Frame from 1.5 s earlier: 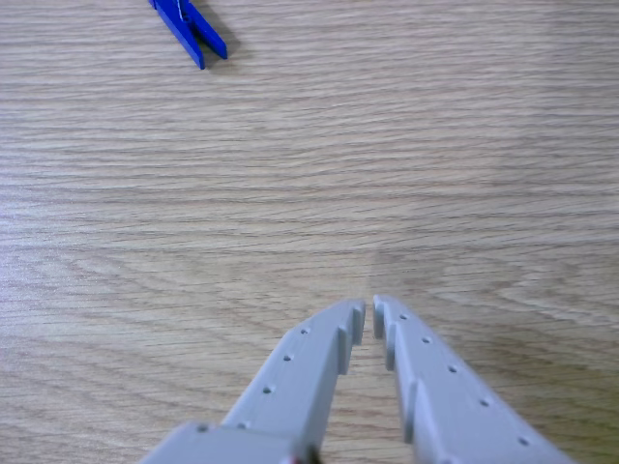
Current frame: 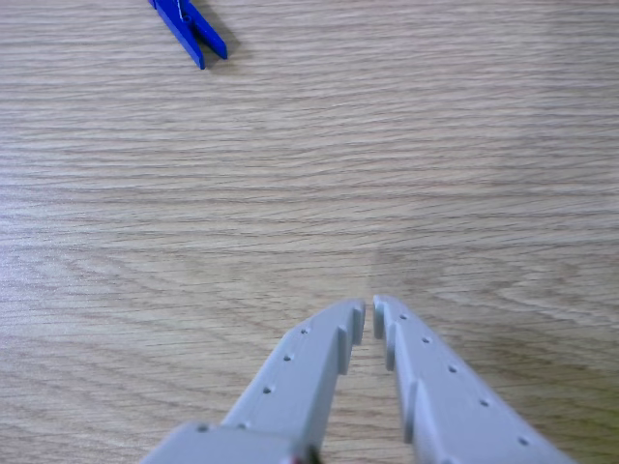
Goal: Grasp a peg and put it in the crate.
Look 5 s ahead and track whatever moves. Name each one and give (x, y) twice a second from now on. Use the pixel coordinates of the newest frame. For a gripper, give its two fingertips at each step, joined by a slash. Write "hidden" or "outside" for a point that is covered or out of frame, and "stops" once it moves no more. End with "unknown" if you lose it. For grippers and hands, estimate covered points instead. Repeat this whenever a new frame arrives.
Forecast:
blue clothes peg: (175, 2) (176, 1) (176, 0) (403, 0) (376, 281) (299, 309) (294, 280) (290, 262) (324, 268) (353, 274) (356, 273)
gripper: (361, 303)/(377, 298) (361, 303)/(377, 298) (361, 303)/(377, 298) (360, 303)/(376, 298) (361, 303)/(376, 298) (287, 296)/(377, 299) (262, 297)/(378, 299) (253, 298)/(378, 300) (288, 298)/(378, 299) (323, 299)/(379, 299) (331, 298)/(378, 299)

